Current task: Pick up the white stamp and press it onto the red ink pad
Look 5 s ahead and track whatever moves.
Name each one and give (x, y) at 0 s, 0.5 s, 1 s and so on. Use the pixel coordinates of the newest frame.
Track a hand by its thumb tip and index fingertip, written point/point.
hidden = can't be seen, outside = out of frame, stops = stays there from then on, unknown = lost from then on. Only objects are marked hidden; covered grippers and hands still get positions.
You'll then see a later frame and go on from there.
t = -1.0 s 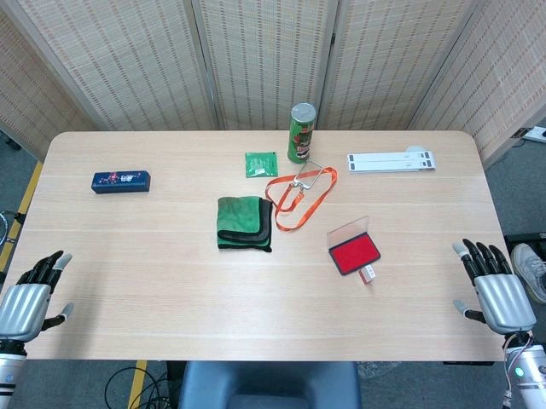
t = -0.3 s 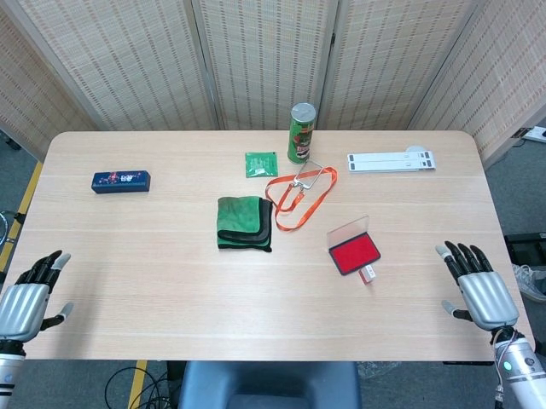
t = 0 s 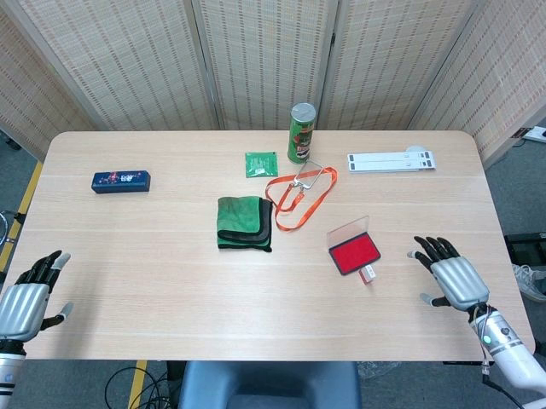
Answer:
white stamp with red base: (367, 273) (367, 273) (367, 273) (367, 273) (367, 273) (368, 274) (367, 271) (369, 262) (367, 257) (359, 253) (359, 252)
right robot hand: (421, 295)/(409, 254) (397, 289)/(379, 251) (382, 284)/(366, 251) (380, 285)/(365, 254) (376, 282)/(364, 259) (374, 278)/(364, 262) (374, 276)/(364, 260) (375, 268)/(366, 250) (372, 263)/(364, 245) (365, 259)/(357, 241) (364, 258)/(357, 240)

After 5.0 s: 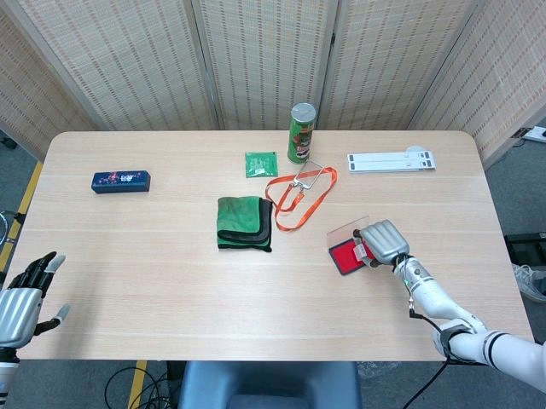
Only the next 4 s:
white stamp with red base: (359, 252) (360, 252) (360, 255) (359, 267) (360, 286) stops
right robot hand: (364, 258)/(357, 240) (365, 258)/(358, 240) (365, 261)/(358, 242) (366, 272)/(357, 255) (368, 290)/(356, 273) (366, 292)/(352, 276) (366, 292)/(351, 273) (371, 293)/(347, 261) (378, 295)/(349, 251)

